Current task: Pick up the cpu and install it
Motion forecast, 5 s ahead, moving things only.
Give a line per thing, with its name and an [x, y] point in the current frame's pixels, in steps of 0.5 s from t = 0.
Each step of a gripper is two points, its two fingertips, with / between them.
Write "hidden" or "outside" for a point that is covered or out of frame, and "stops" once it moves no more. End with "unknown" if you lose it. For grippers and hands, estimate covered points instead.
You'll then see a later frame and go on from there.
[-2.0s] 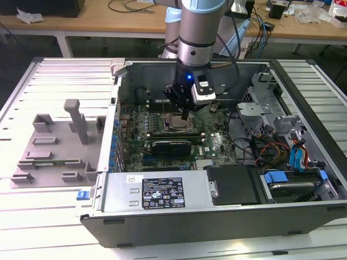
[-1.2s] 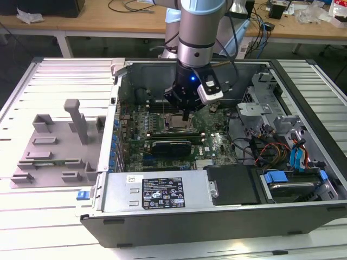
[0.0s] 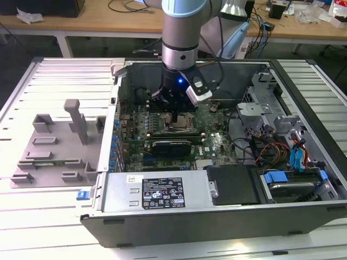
thin metal CPU socket lever: [163, 108] hidden hidden hidden hidden hidden hidden hidden [175, 109] stops
gripper: [174, 121]/[174, 121] [171, 122]/[171, 122] [168, 124]/[168, 124] [167, 124]/[167, 124] [167, 125]/[167, 125] [168, 124]/[167, 124] [168, 119]/[167, 119] [175, 116]/[175, 116] [183, 116]/[182, 116] stops

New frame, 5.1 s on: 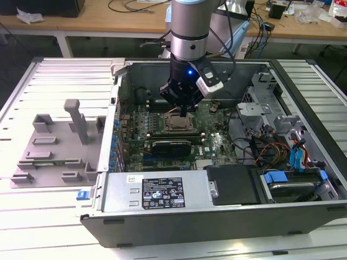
gripper: [183, 116]/[183, 116] [183, 116]/[183, 116] [184, 116]/[183, 116] [184, 115]/[184, 115] [182, 111]/[182, 111] [181, 112]/[181, 112] [179, 110]/[179, 111] [177, 106]/[176, 106] stops

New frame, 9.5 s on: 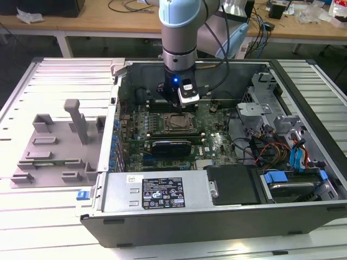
gripper: [180, 112]/[180, 112] [180, 111]/[180, 110] [181, 115]/[181, 115] [182, 119]/[182, 119] stops

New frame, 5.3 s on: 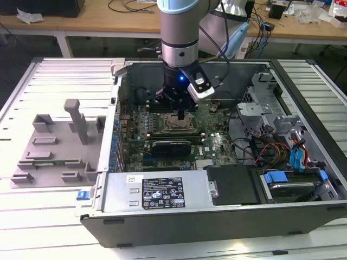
gripper: [181, 119]/[181, 119] [181, 119]/[181, 119] [181, 118]/[181, 118] [181, 116]/[181, 116] [181, 116]/[181, 116] [181, 116]/[181, 116] [182, 117]/[181, 117] [182, 119]/[182, 119] [183, 124]/[183, 124] [180, 126]/[180, 126] [176, 127]/[175, 127]

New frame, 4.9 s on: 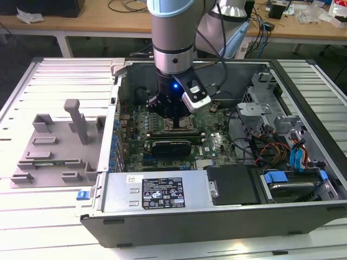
gripper: [176, 127]/[176, 127] [173, 129]/[173, 129] [171, 131]/[171, 131] [171, 131]/[171, 131] [171, 131]/[171, 131] [171, 131]/[171, 131] [171, 131]/[171, 131] [171, 131]/[171, 131] [171, 131]/[171, 131] [171, 131]/[170, 131] [167, 131]/[167, 131]

